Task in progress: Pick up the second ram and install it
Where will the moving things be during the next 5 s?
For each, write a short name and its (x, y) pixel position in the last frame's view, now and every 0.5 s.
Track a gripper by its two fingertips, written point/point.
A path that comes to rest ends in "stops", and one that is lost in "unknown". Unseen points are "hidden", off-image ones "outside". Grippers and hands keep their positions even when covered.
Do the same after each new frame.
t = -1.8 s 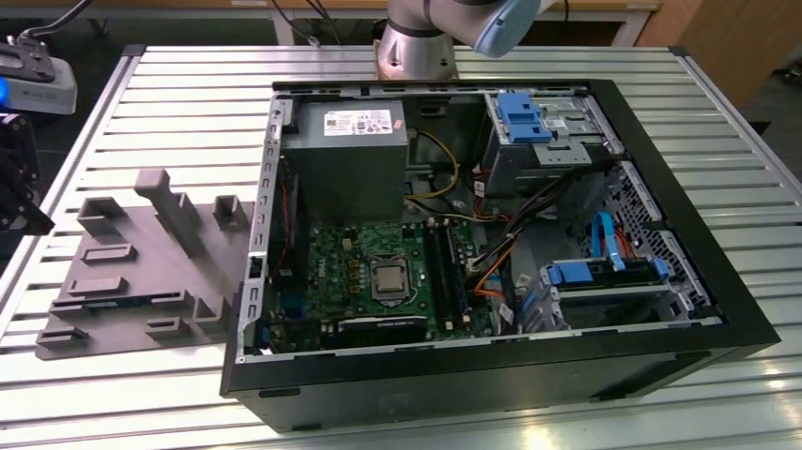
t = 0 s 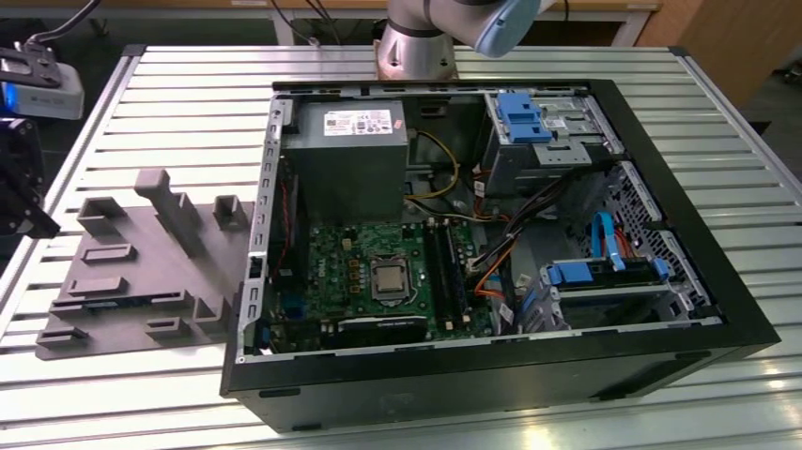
gripper: (44, 241)/(44, 242) (47, 244)/(47, 244) (51, 247)/(50, 247) (54, 248)/(53, 249) (56, 250)/(56, 250) (58, 251)/(57, 251) (59, 251)/(59, 252) stops

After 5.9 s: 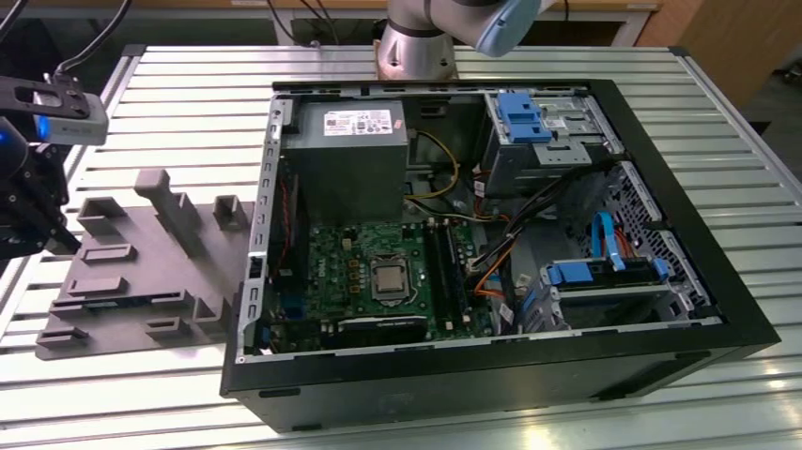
gripper: (66, 257)/(66, 257) (68, 258)/(68, 259) (70, 260)/(69, 260) (72, 262)/(71, 262) (74, 264)/(74, 265) (78, 268)/(77, 268) (80, 270)/(80, 271) (83, 273)/(83, 274) (86, 276)/(86, 277) (87, 280)/(87, 280) (88, 284)/(87, 285)

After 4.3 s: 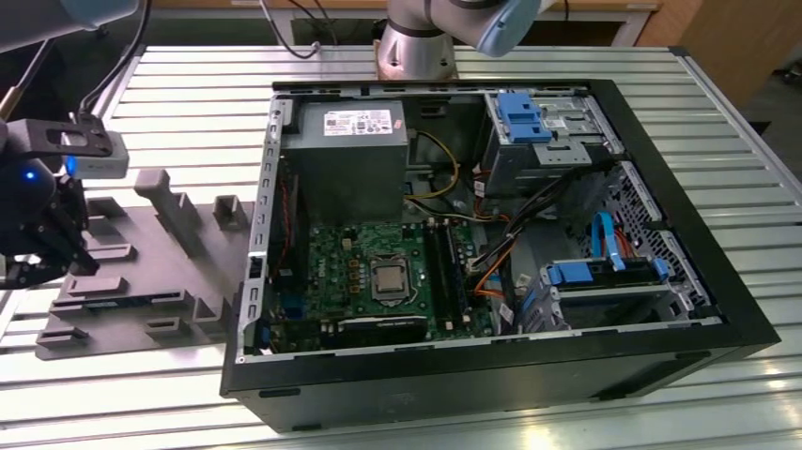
gripper: (87, 278)/(87, 279) (87, 282)/(87, 283) (88, 287)/(88, 287) (93, 290)/(93, 290) (96, 292)/(96, 293) (99, 295)/(99, 296) (101, 297)/(101, 298) (103, 299)/(103, 300) (104, 300)/(104, 300) (105, 299)/(103, 302) (107, 292)/(101, 309)

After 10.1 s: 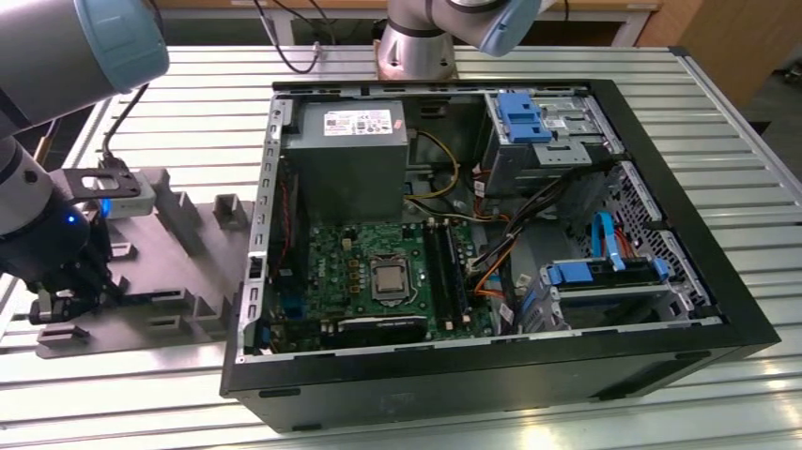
black RAM stick: (120, 300) (120, 300) (120, 299) (119, 299) (119, 299) (117, 297) (114, 296) (112, 295) (108, 292) (105, 288) (101, 283)
gripper: (113, 303)/(112, 309) (112, 306)/(112, 307) (112, 306)/(112, 307) (112, 305)/(111, 306) (111, 305)/(111, 306) (111, 305)/(111, 306) (109, 303)/(109, 304) (105, 300)/(105, 301) (101, 296)/(101, 297) (96, 293)/(96, 294) (92, 289)/(92, 290)

